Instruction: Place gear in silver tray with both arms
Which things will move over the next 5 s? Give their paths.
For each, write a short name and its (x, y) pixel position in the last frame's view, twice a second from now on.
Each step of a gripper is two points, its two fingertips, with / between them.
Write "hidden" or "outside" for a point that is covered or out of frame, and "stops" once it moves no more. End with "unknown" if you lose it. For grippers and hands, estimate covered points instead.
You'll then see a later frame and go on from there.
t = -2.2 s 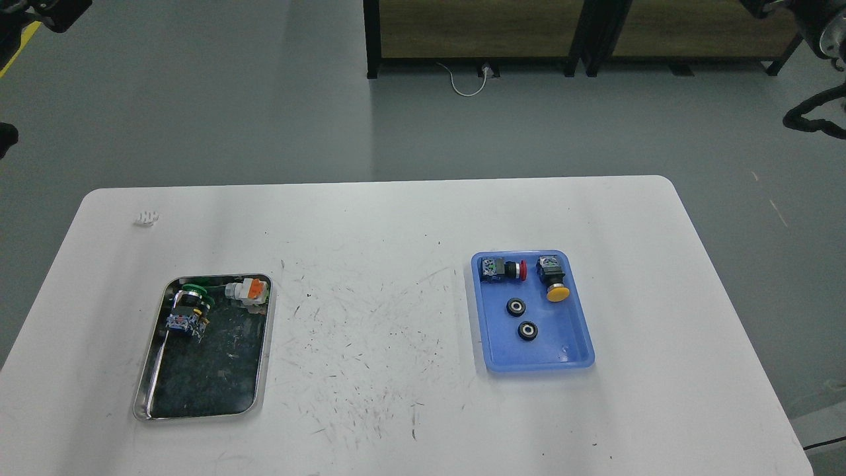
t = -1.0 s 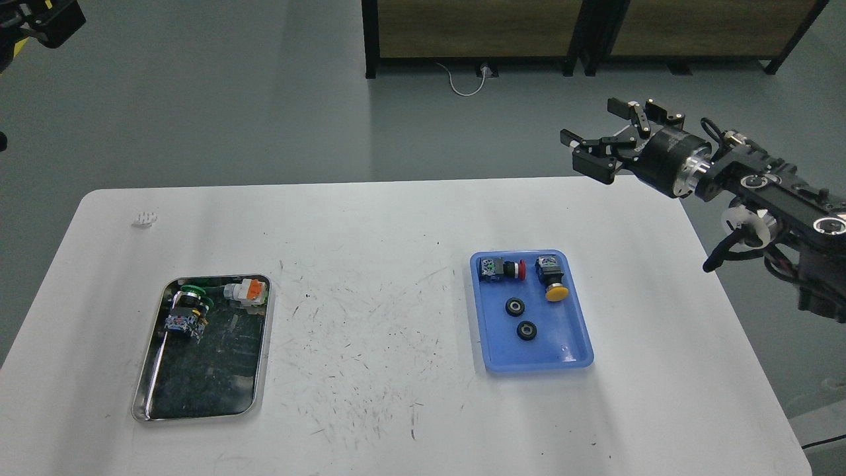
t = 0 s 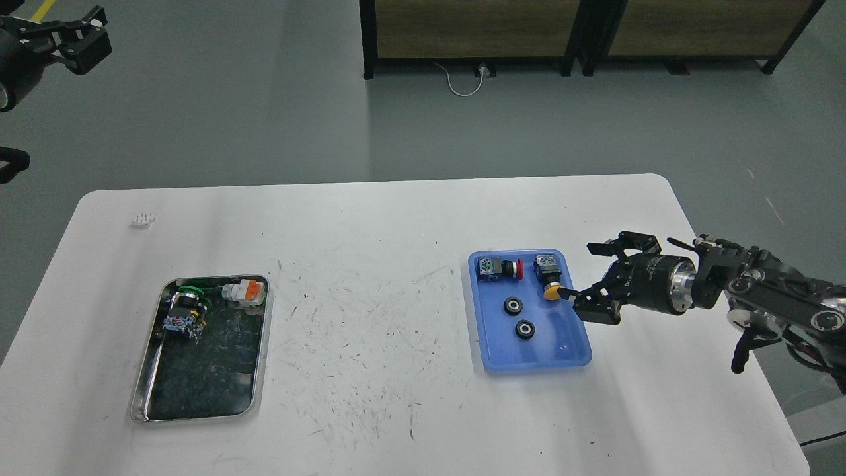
small black gear: (514, 307) (514, 307) (514, 307) (514, 307) (514, 307) (514, 307) (514, 307) (513, 308) (475, 302) (417, 296) (399, 321)
right gripper: (588, 246)/(558, 291) (541, 276)/(520, 318) (518, 278)/(495, 317) (516, 283)/(495, 318) (517, 287)/(499, 319) (517, 286)/(502, 313) (514, 290)/(501, 310) (510, 295)/(501, 312) (471, 287)/(463, 307) (410, 280)/(405, 304) (389, 305)/(386, 329)

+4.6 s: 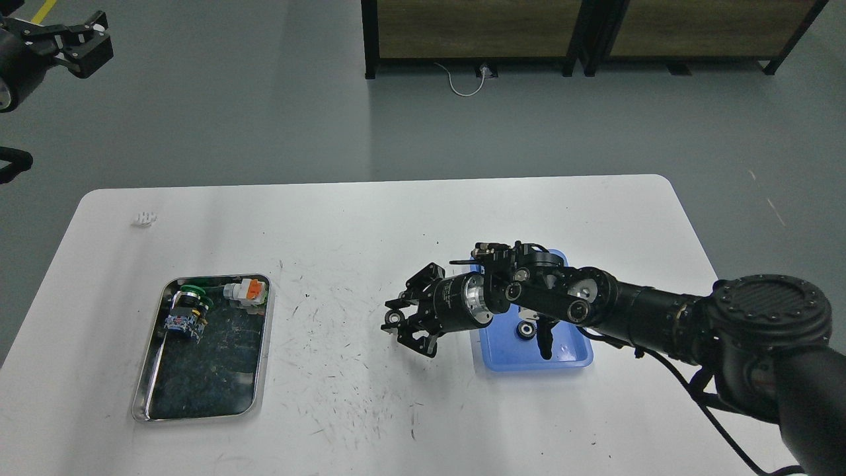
small black gear: (394, 319) (401, 321) (408, 322) (402, 315) (388, 315) (381, 335) (387, 350) stops
left gripper: (32, 0)/(103, 12) (30, 0)/(101, 10) (29, 0)/(99, 8) (29, 0)/(98, 6) (29, 0)/(99, 6) (28, 0)/(97, 10) (27, 0)/(95, 9) (25, 0)/(92, 5) (44, 0)/(112, 1) (172, 85)/(226, 115) (319, 212)/(355, 264)
right gripper: (385, 303)/(381, 327) (391, 306)/(388, 330) (398, 308)/(395, 332) (394, 301)/(389, 324) (382, 300)/(376, 322) (375, 320)/(370, 342) (385, 329)/(380, 353) (394, 276)/(378, 314) (580, 115)/(539, 142) (780, 15)/(727, 26) (842, 0)/(797, 10)

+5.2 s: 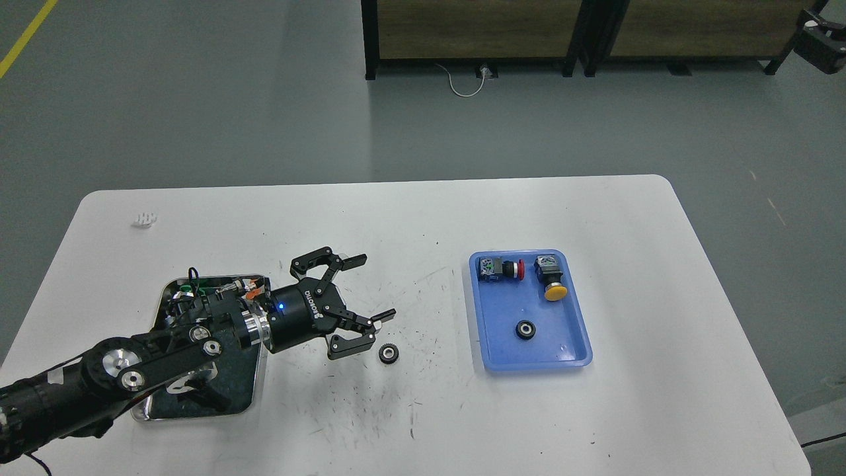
small black gear: (389, 353) (389, 353) (389, 353) (389, 353) (389, 353) (393, 352) (304, 310) (239, 331) (221, 341) (218, 350) (218, 350)
left gripper: (366, 258)/(395, 312) (396, 305)/(426, 357) (387, 322)/(418, 369) (382, 327)/(411, 369) (392, 334)/(408, 362) (399, 335)/(410, 353) (311, 292)/(322, 310) (246, 312)/(257, 333) (227, 324)/(238, 341) (218, 326)/(236, 345) (132, 229)/(181, 259)
right gripper: (845, 0)/(805, 12) (845, 0)/(808, 15) (845, 0)/(810, 17) (845, 0)/(806, 19) (845, 4)/(801, 22) (845, 7)/(798, 25) (845, 9)/(797, 26) (845, 13)/(788, 30) (845, 13)/(788, 29) (845, 13)/(788, 29) (740, 48)/(681, 71)

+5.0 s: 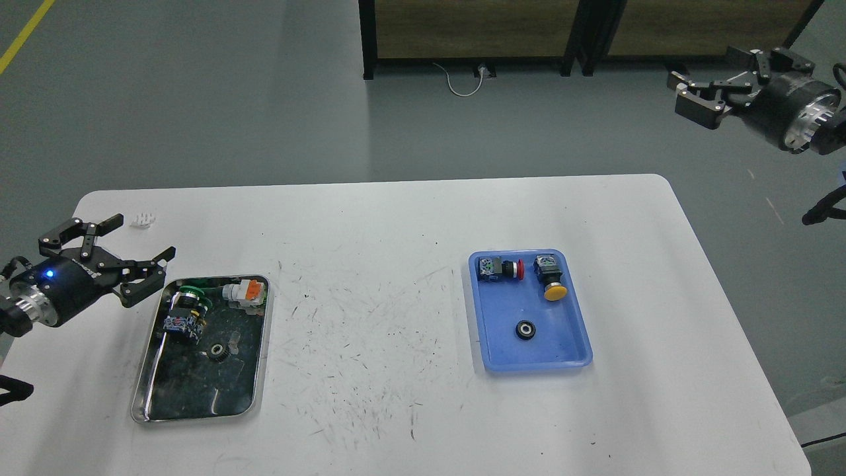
small black gear: (526, 331) (526, 331) (526, 331) (526, 331) (526, 331) (526, 331) (525, 331) (526, 320) (483, 295) (418, 333) (400, 347)
left gripper: (123, 218)/(174, 250) (48, 97)/(115, 137) (28, 70)/(102, 110) (28, 65)/(102, 104) (19, 62)/(94, 101) (15, 60)/(91, 100) (12, 58)/(89, 98) (10, 57)/(86, 98) (11, 59)/(87, 100) (21, 66)/(95, 106) (38, 78)/(109, 117)
right gripper: (728, 52)/(669, 75) (572, 212)/(549, 262) (537, 302)/(530, 355) (524, 298)/(514, 348) (517, 303)/(510, 344) (518, 308)/(512, 340) (516, 316)/(513, 339) (518, 306)/(514, 327) (475, 281)/(471, 303) (408, 319)/(407, 343) (389, 333)/(388, 357)

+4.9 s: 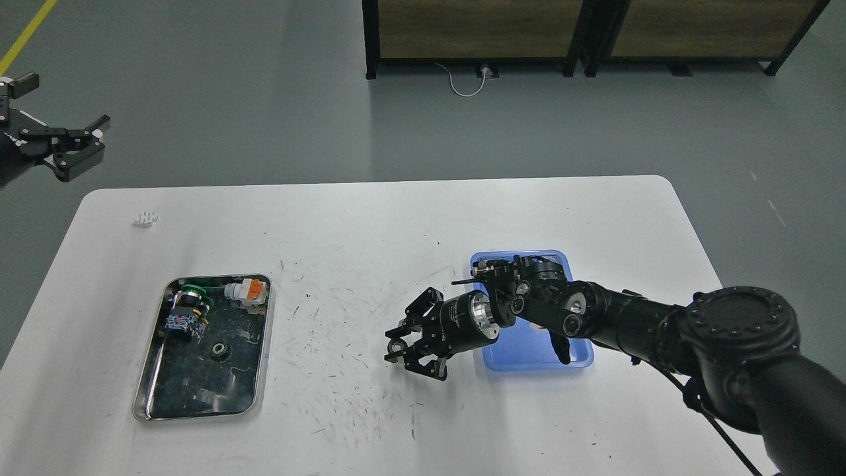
small black gear: (397, 348) (415, 344) (409, 324) (402, 319) (387, 341) stops
left gripper: (38, 78)/(108, 118) (38, 77)/(109, 116) (34, 75)/(106, 114) (34, 75)/(105, 114) (36, 77)/(107, 116) (51, 70)/(120, 112) (240, 130)/(280, 188) (420, 285)/(432, 352) (403, 296)/(428, 348) (374, 312)/(403, 359) (381, 312)/(407, 352)
right gripper: (386, 333)/(385, 357) (404, 331)/(403, 353) (400, 310)/(397, 332) (396, 304)/(392, 326) (386, 322)/(383, 345) (422, 211)/(402, 254) (679, 36)/(627, 65) outside outside outside outside

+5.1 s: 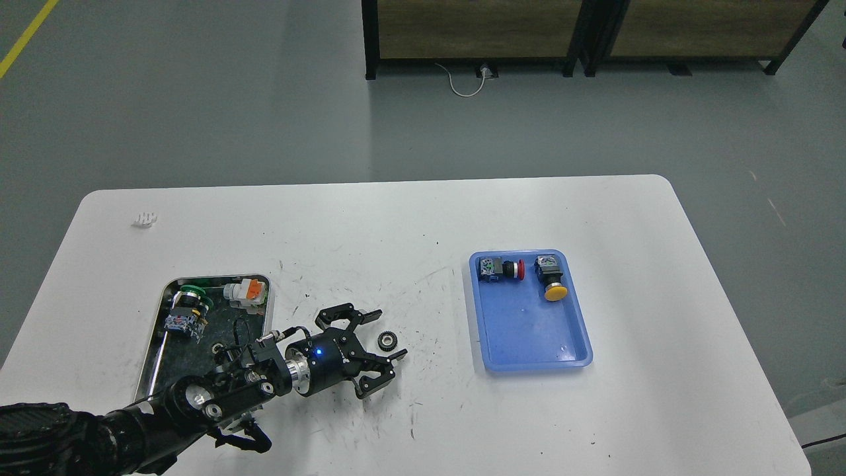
small black gear: (387, 341) (387, 341) (354, 326) (309, 304) (264, 283) (222, 319) (210, 356) (202, 377) stops
left gripper: (382, 312)/(407, 350) (389, 320)/(411, 353) (354, 304)/(373, 332) (309, 286)/(326, 309) (265, 269)/(279, 286) (226, 304)/(238, 322) (213, 340)/(225, 360) (201, 358)/(216, 378) (170, 328)/(201, 349) (114, 197)/(172, 221) (91, 25)/(163, 49)
right gripper: outside outside outside outside (845, 0)/(821, 13) (845, 1)/(806, 17) (845, 3)/(797, 19) (845, 4)/(794, 20) (845, 3)/(797, 19) (844, 0)/(799, 10) (838, 0)/(785, 0)

